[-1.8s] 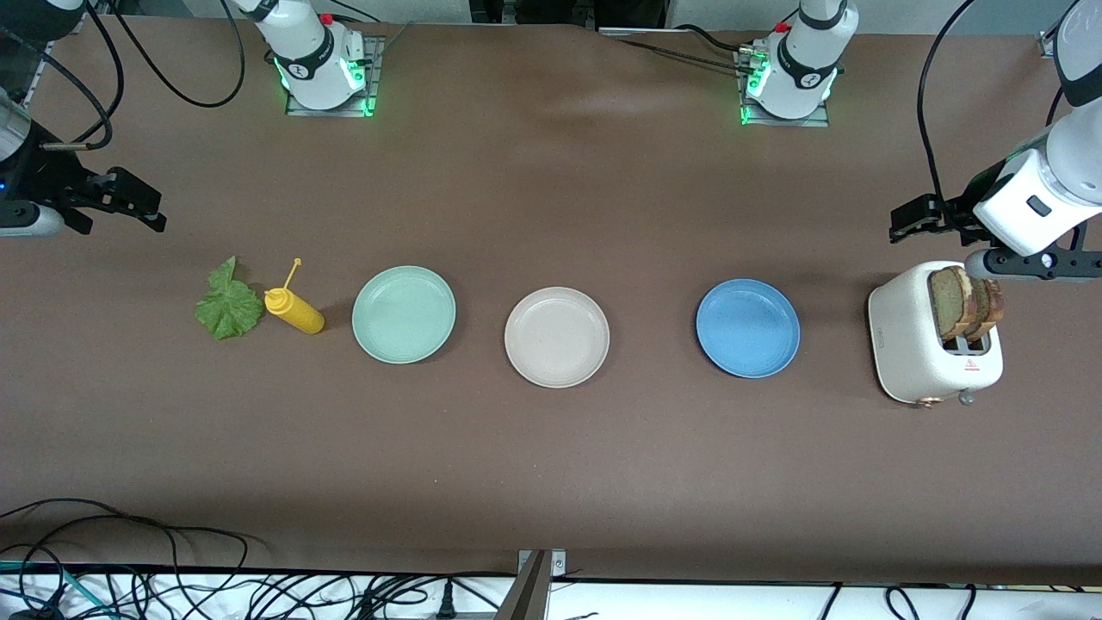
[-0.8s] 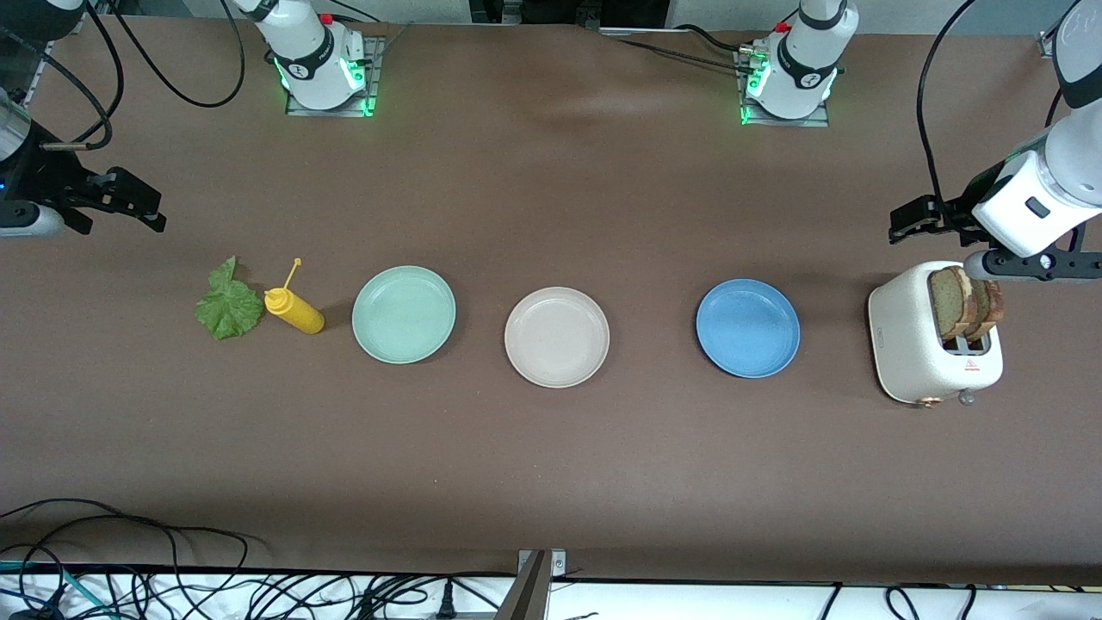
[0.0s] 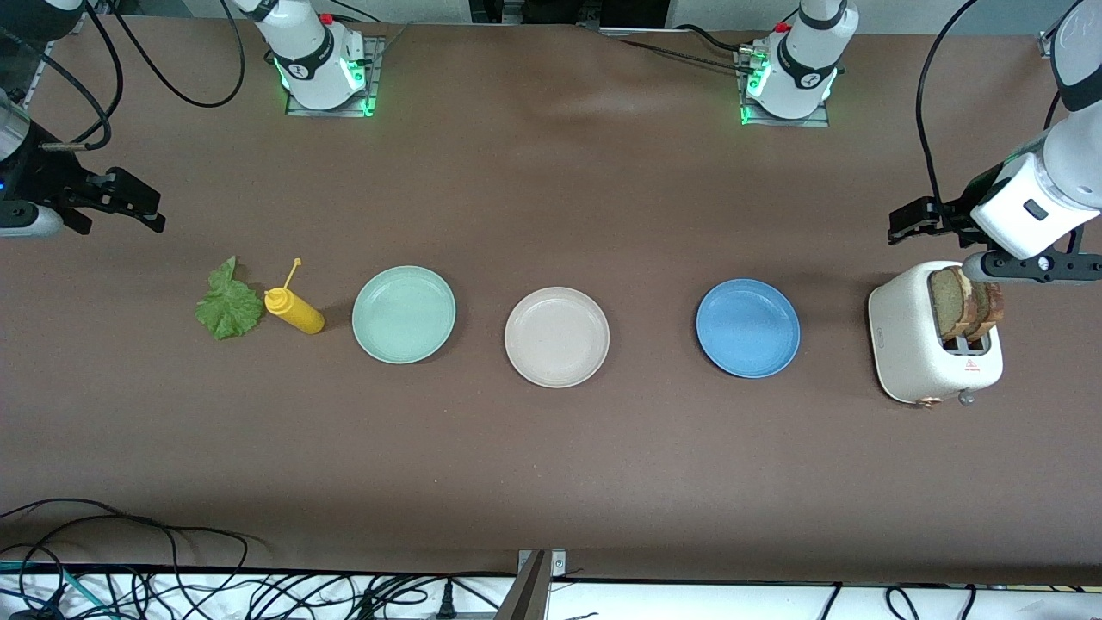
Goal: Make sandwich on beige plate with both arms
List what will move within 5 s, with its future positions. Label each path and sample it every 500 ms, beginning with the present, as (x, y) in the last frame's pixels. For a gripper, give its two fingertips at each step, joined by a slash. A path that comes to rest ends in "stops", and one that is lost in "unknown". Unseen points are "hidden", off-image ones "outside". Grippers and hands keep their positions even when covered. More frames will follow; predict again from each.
robot's left gripper: (892, 237)/(957, 240) (891, 239)/(957, 242) (892, 241)/(957, 244) (892, 241)/(957, 244) (931, 249)/(999, 254) (944, 283)/(1006, 288) (944, 294)/(1003, 300) (934, 303)/(991, 308) (931, 305)/(981, 309) (943, 308)/(960, 309) (958, 307)/(965, 307)

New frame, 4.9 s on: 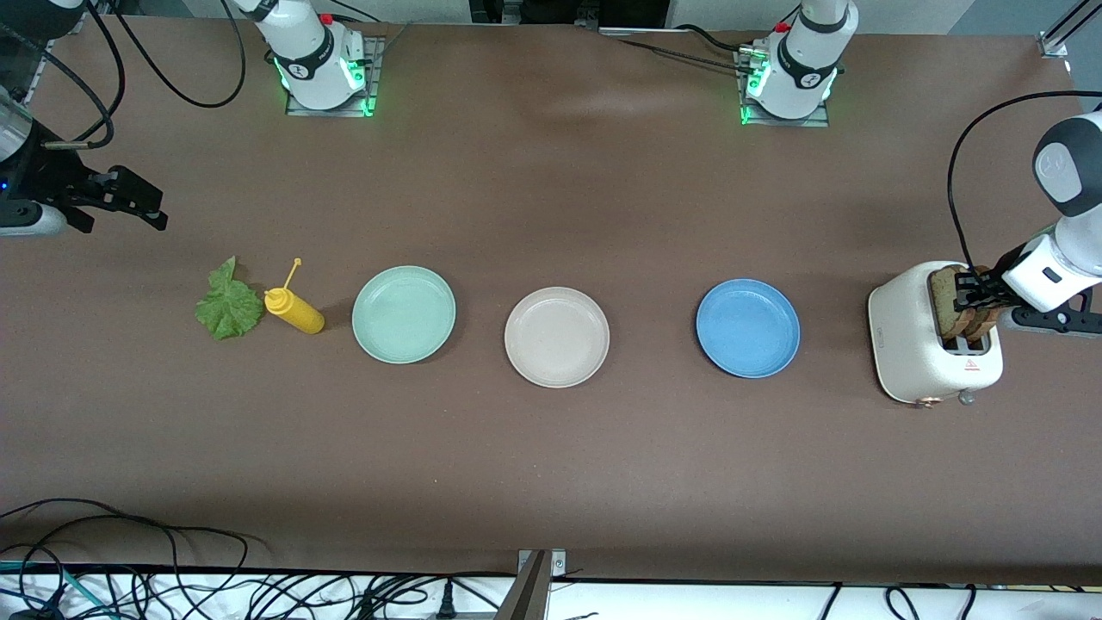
light brown bread slice: (950, 301) (974, 291) (845, 272) (720, 269) (618, 284) (562, 308) (542, 320) (543, 325) (552, 329) stops
robot's left gripper: (957, 307)/(964, 307) (992, 291)/(998, 292) (877, 272)/(881, 273) (716, 274)/(718, 276) (637, 288)/(639, 290) (563, 313)/(566, 314) (552, 323)/(556, 324) (551, 328)/(558, 329) (552, 335)/(583, 340) (582, 345)/(619, 355) (660, 318)/(706, 323)
robot's right gripper: (93, 227)/(161, 225) (93, 227)/(161, 225) (92, 227)/(160, 225) (92, 227)/(160, 225) (92, 227)/(160, 225) (92, 227)/(160, 225) (92, 227)/(160, 225) (99, 230)/(165, 228) (105, 240)/(169, 239) (100, 273)/(160, 271) (125, 286)/(176, 284)

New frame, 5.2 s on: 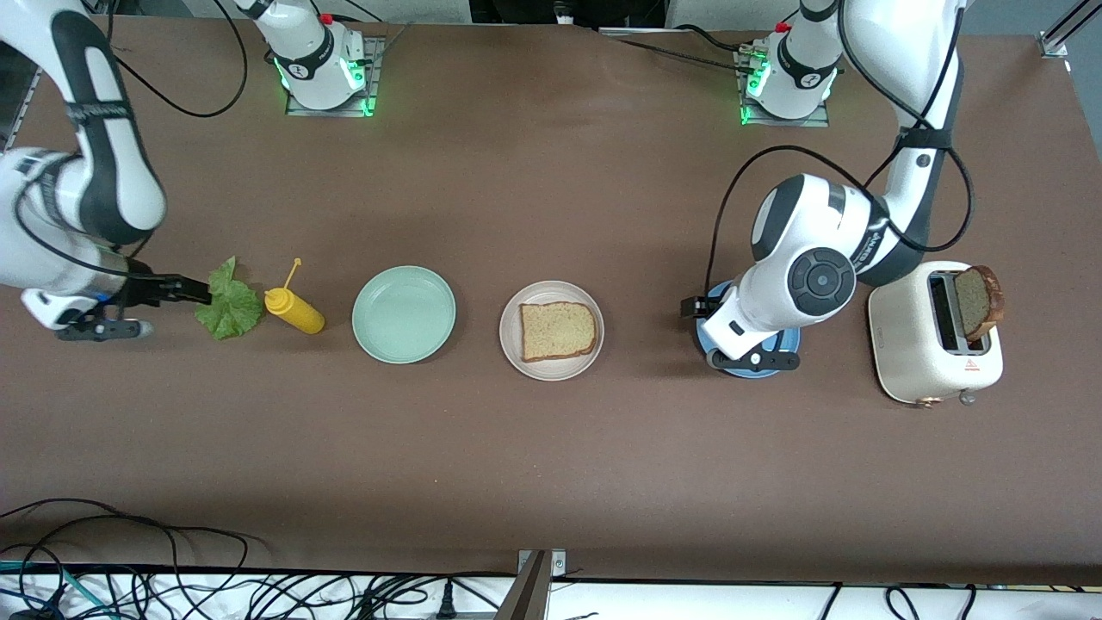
green lettuce leaf: (227, 303) (227, 303) (229, 303) (231, 301) (226, 300) (198, 296) (191, 292) (301, 290) (428, 308) (504, 326) (539, 330)
robot's left gripper: (692, 311)/(742, 313) (771, 307)/(824, 315) (850, 275)/(908, 281) (899, 230)/(966, 235) (914, 210)/(983, 215) (901, 220)/(968, 225) (908, 207)/(976, 213) (911, 216)/(979, 221) stops
robot's right gripper: (158, 301)/(205, 299) (202, 297)/(244, 295) (213, 300)/(248, 298) (228, 301)/(235, 301) (225, 300)/(230, 300) (183, 300)/(187, 299) (190, 291)/(195, 291) (308, 288)/(313, 289) (430, 308)/(434, 311) (508, 321)/(511, 324) (537, 323)/(541, 327)

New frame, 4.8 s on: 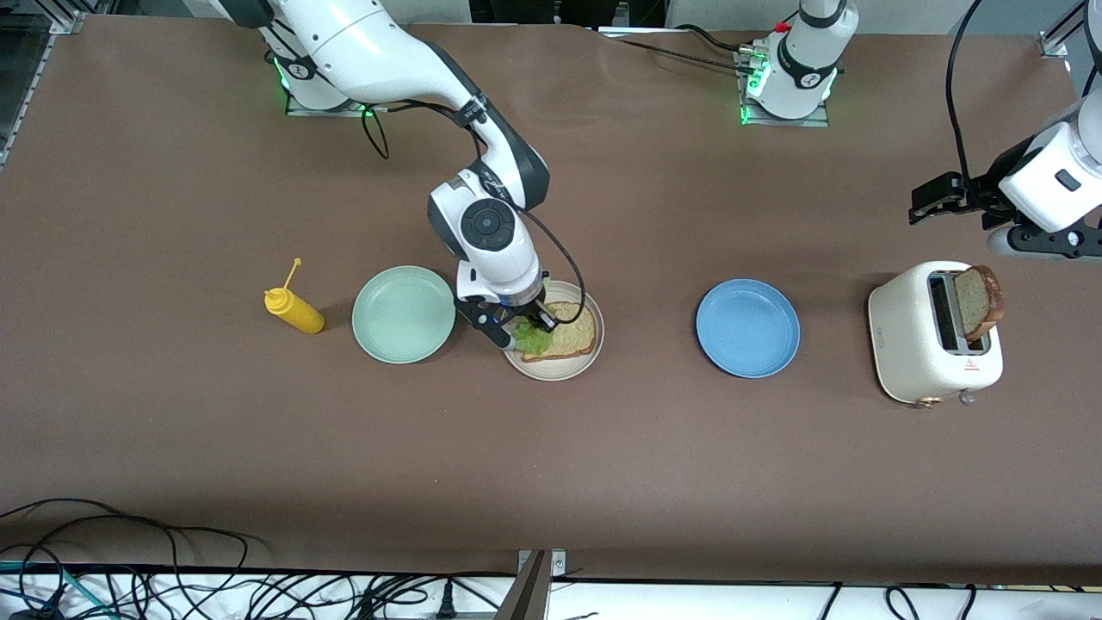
robot's right gripper: (534, 322)/(536, 325) (529, 320)/(548, 336) (478, 301)/(516, 331) (380, 296)/(429, 319) (251, 281)/(311, 290) (154, 256)/(215, 251) (135, 265)/(183, 248) (160, 291)/(190, 259) (207, 307)/(222, 264) (259, 327)/(267, 281) (286, 329)/(291, 284)

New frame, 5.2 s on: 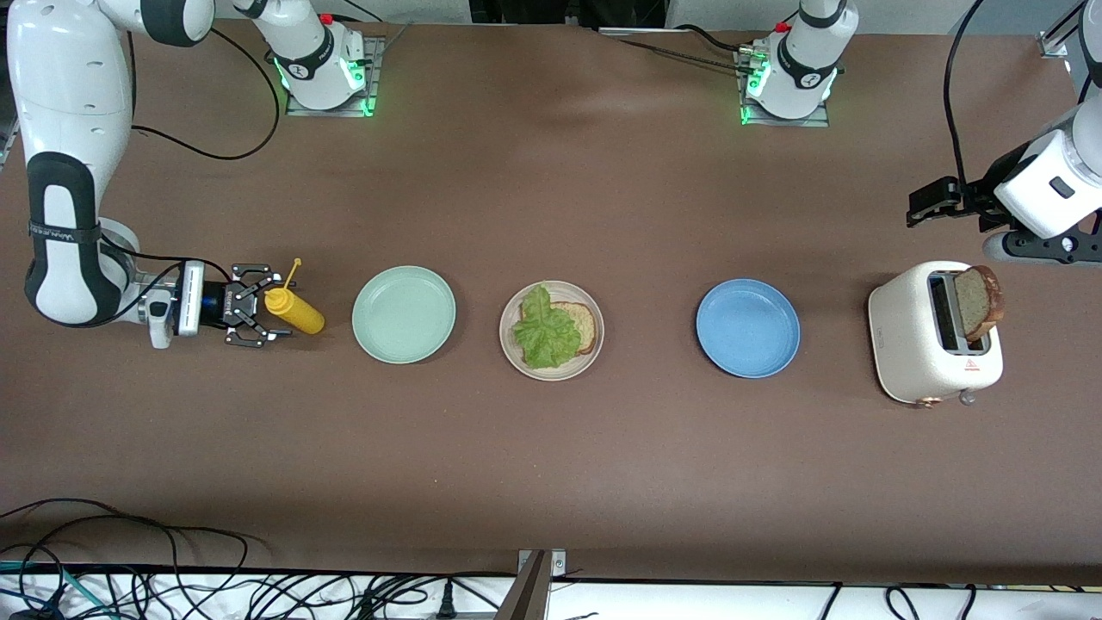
yellow mustard bottle: (294, 310) (290, 313) (285, 317) hidden hidden hidden hidden (422, 294) (429, 296) (404, 299) (372, 314)
robot's right gripper: (292, 330)/(296, 285) (303, 319)/(305, 296) (293, 321)/(293, 313) (313, 326)/(313, 325) (351, 331)/(352, 330) (371, 327)/(372, 325) (405, 311)/(406, 310) (429, 308)/(430, 307) (447, 306)/(447, 305) (418, 311)/(418, 310) (390, 321)/(391, 319)

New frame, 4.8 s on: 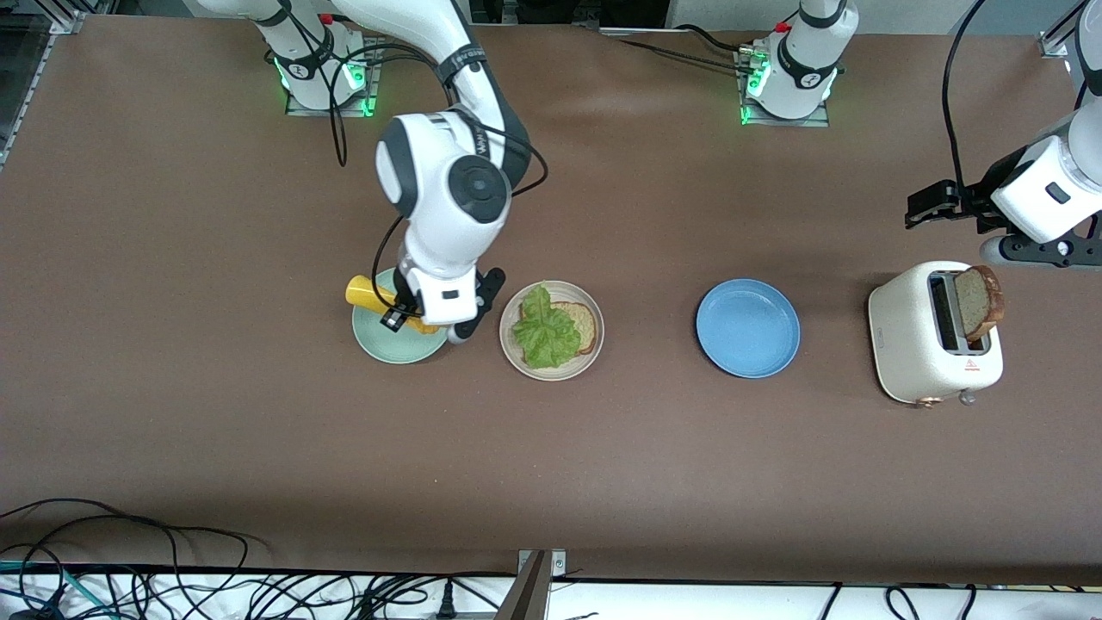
yellow mustard bottle: (384, 303) (350, 335) (322, 351) (306, 342) (301, 337) (307, 337) stops
robot's left gripper: (909, 221)/(975, 226) (909, 222)/(975, 226) (909, 222)/(975, 226) (909, 222)/(975, 227) (909, 222)/(975, 227) (909, 223)/(975, 227) (909, 223)/(975, 227) (908, 223)/(974, 228) (908, 224)/(973, 229) (948, 239)/(1015, 237) (971, 284)/(1035, 284)
robot's right gripper: (397, 317)/(398, 316) (359, 336)/(360, 335) (322, 350)/(323, 348) (307, 344)/(308, 342) (310, 341)/(310, 340) (318, 342)/(318, 340) (324, 344)/(325, 339) (308, 360)/(319, 324) (269, 349)/(281, 303) (219, 350)/(231, 300) (200, 346)/(224, 299)

